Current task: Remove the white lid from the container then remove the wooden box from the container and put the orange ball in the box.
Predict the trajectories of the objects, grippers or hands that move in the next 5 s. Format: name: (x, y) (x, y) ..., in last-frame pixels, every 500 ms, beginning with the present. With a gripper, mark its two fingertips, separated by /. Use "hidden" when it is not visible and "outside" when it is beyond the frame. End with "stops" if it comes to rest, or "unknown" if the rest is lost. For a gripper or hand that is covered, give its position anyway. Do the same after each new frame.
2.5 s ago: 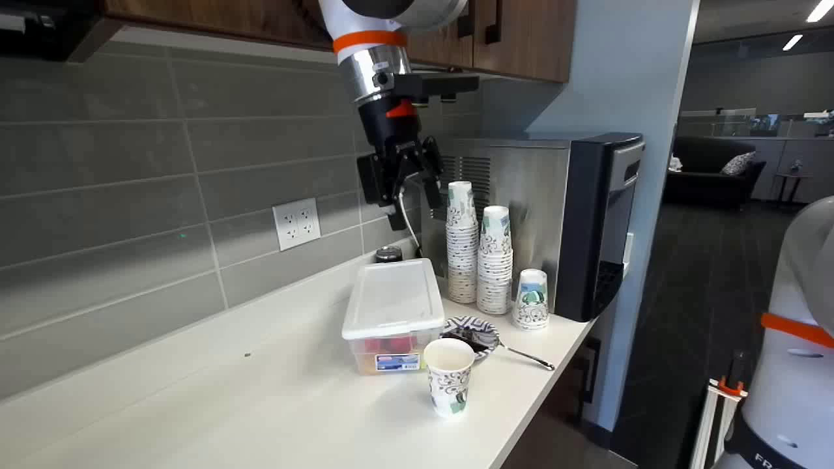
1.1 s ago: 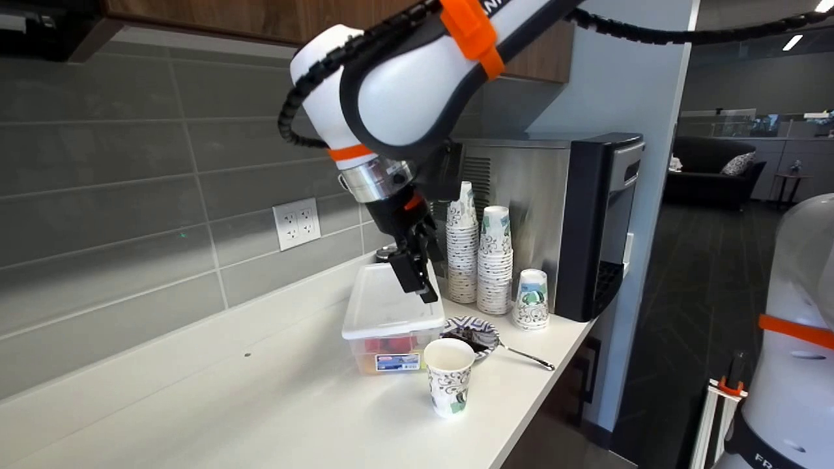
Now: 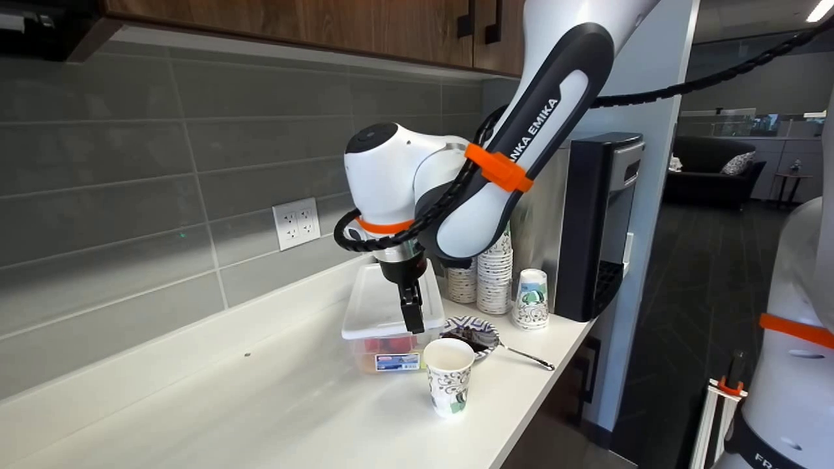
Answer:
white plastic lid: (394, 297) (394, 297) (392, 296) (388, 299) (366, 309) (358, 319) stops
gripper: (413, 292)/(419, 329) (413, 313)/(417, 340) (413, 323)/(415, 335) (409, 323)/(411, 335) (387, 334)/(389, 348) (365, 340)/(369, 356) (353, 374)/(360, 394) (383, 318)/(387, 368) (442, 258)/(433, 298) (468, 266)/(454, 302) (449, 285)/(432, 320)

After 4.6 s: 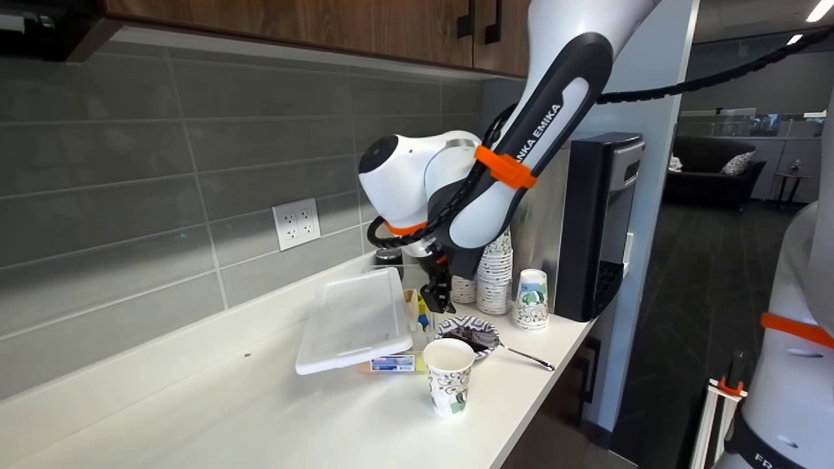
white plastic lid: (356, 320) (356, 320) (327, 329) (309, 347) stops
wooden box: (388, 314) (388, 314) (388, 314) (388, 314) (388, 314) (388, 314) (388, 312) (389, 310) (397, 308) (387, 326) (371, 352)
gripper: (466, 272)/(452, 308) (444, 284)/(427, 319) (412, 284)/(393, 316) (380, 277)/(360, 310) (396, 293)/(377, 322) (401, 299)/(384, 326) (400, 317)/(391, 334) (396, 327)/(395, 329) (398, 328)/(397, 330) (407, 326)/(406, 329) (394, 353)/(393, 357)

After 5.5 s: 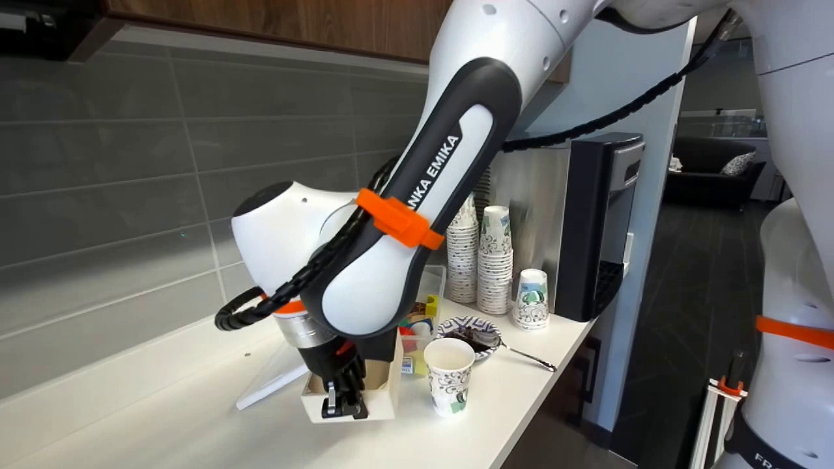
wooden box: (354, 379) (347, 419) stops
gripper: (363, 408)/(362, 411) (356, 450)/(356, 455) (341, 422)/(332, 457) (362, 324)/(333, 360) (416, 265)/(386, 285) (428, 281)/(401, 298) (419, 298)/(395, 316) (418, 319)/(394, 338) (409, 334)/(394, 347) (405, 335)/(396, 342) (401, 319)/(391, 327)

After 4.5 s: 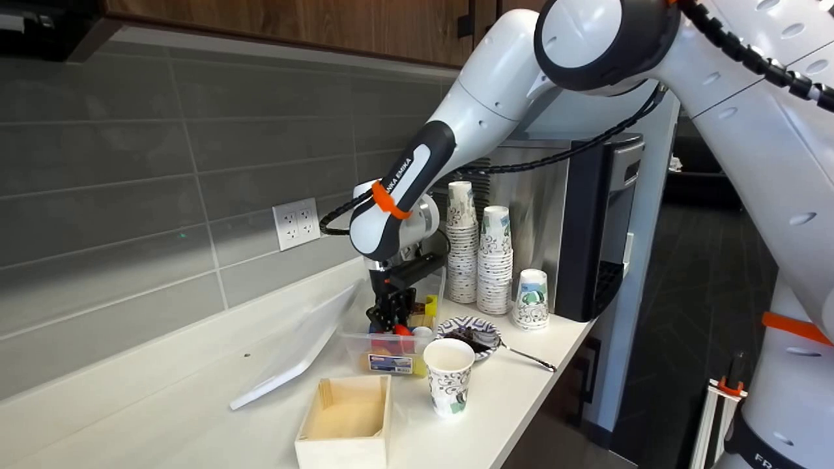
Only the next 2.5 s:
orange ball: (399, 337) (397, 321) (389, 323) (378, 351) (374, 380) (370, 408)
gripper: (405, 334)/(396, 342) (401, 317)/(391, 326) (395, 312)/(384, 324) (380, 342)/(369, 356) (370, 368)/(354, 387) (367, 357)/(337, 394)

